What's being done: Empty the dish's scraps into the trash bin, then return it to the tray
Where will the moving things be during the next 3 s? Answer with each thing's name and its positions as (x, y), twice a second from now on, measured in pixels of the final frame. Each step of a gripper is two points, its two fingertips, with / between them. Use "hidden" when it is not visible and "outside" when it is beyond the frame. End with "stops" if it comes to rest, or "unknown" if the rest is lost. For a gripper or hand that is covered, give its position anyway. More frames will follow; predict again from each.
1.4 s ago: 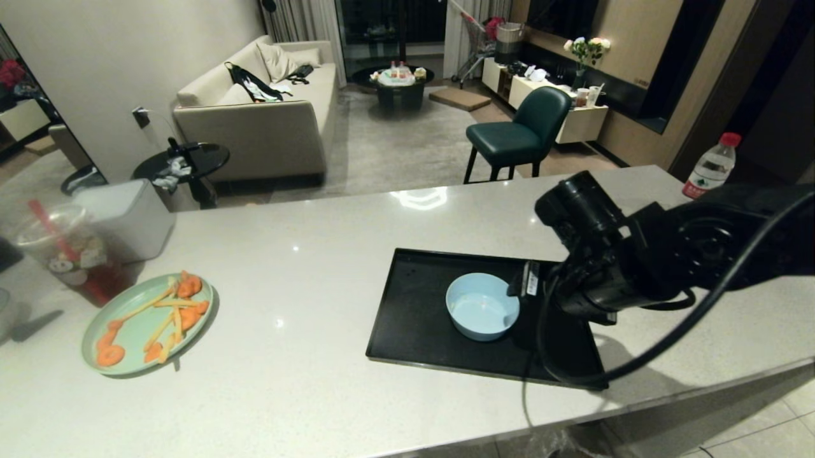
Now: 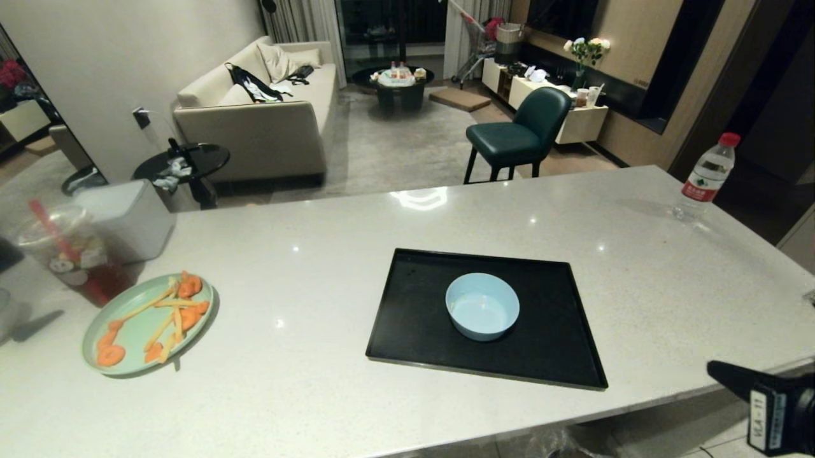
robot's right gripper: (715, 368)/(717, 368) (755, 386)/(756, 386) (809, 448)/(811, 448) outside outside stops

